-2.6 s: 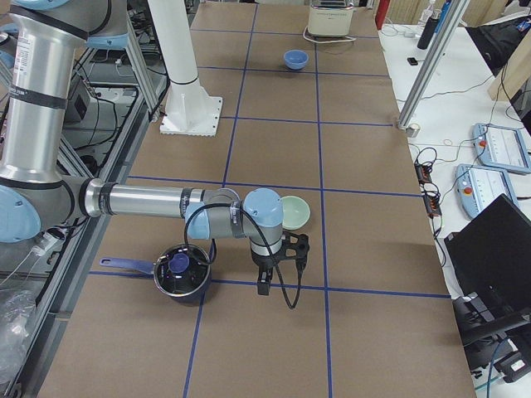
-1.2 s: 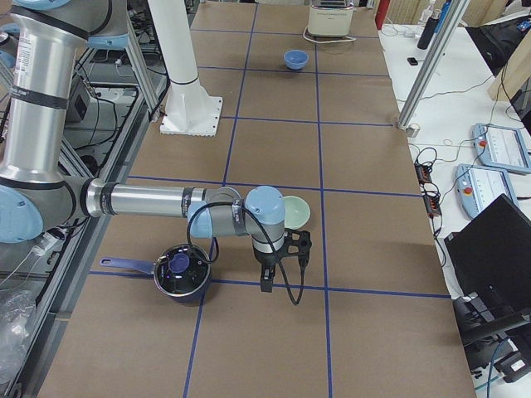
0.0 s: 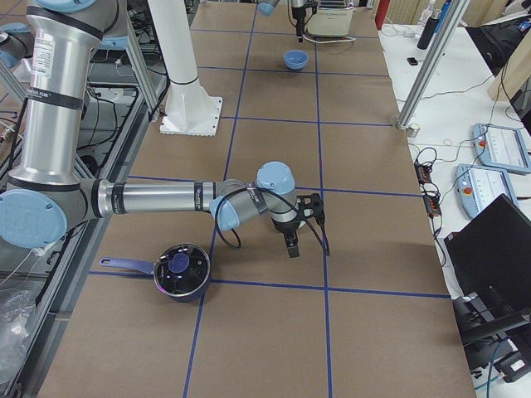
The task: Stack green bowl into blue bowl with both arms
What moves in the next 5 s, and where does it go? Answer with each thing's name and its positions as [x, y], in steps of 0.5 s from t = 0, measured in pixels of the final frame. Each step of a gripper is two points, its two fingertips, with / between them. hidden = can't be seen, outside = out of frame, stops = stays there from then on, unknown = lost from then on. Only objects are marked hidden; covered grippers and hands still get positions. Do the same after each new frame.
blue bowl: [295, 60] [295, 60] [295, 60] [295, 64] [298, 74] [295, 88] [289, 103] [284, 115] stops
left gripper: [295, 257]/[294, 253] [294, 257]/[293, 253] [294, 258]/[293, 254] [294, 258]/[293, 254] [294, 257]/[294, 253] [295, 257]/[294, 253] [295, 258]/[294, 253] [296, 258]/[295, 253] [296, 256]/[296, 252] [297, 254]/[297, 250] [300, 245]/[299, 240]
right gripper: [300, 43]/[300, 40] [299, 47]/[299, 44] [297, 51]/[297, 48] [297, 57]/[297, 54] [299, 67]/[299, 64] [295, 80]/[295, 78] [290, 95]/[290, 92] [285, 106]/[285, 103] [284, 106]/[284, 103] [285, 102]/[285, 99] [297, 64]/[297, 61]

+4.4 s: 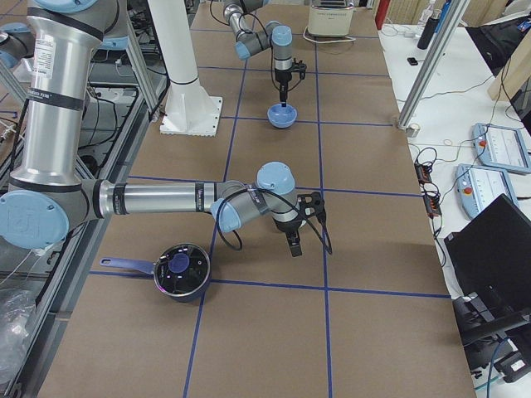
green bowl: [291, 212] [291, 212] [291, 212] [291, 212] [291, 212] [291, 212] [291, 211] [291, 208] [291, 206] [293, 186] [298, 140]
left gripper: [297, 255]/[296, 251] [300, 246]/[299, 242] [302, 237]/[301, 232] [303, 232]/[302, 226] [303, 228]/[302, 221] [302, 227]/[301, 221] [300, 229]/[299, 225] [299, 226]/[298, 222] [298, 223]/[298, 219] [298, 201]/[297, 198] [297, 153]/[297, 150]
right gripper: [284, 107]/[284, 104] [295, 69]/[295, 66] [305, 36]/[305, 32] outside outside outside outside outside outside outside outside

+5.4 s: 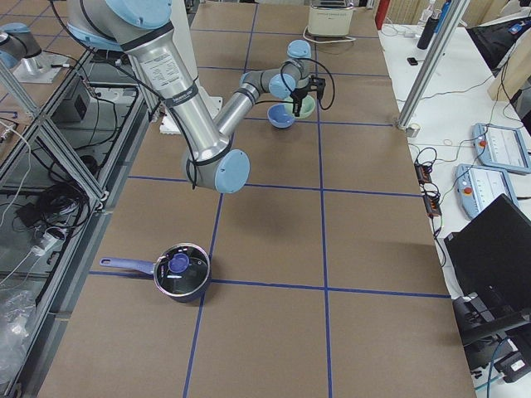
green bowl: [301, 105] [292, 108] [283, 110] stops
left gripper: [297, 117]/[297, 114] [288, 118]/[288, 115] [279, 118]/[279, 116] [279, 120]/[279, 117] [280, 122]/[280, 118] [282, 123]/[282, 119] [284, 125]/[284, 120] [302, 134]/[302, 128] [314, 174]/[315, 168] [306, 244]/[307, 237] [295, 278]/[296, 272]

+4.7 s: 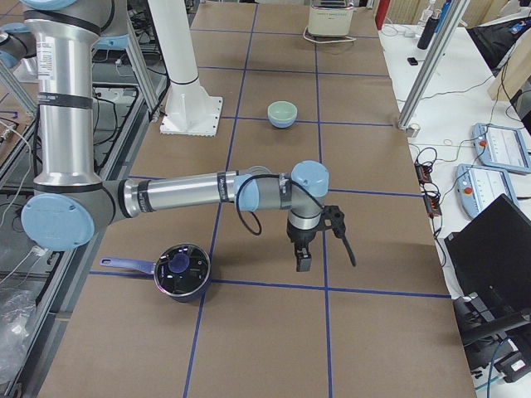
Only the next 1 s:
left gripper: [303, 272]/[304, 265] [290, 282]/[291, 276] [278, 292]/[279, 287]

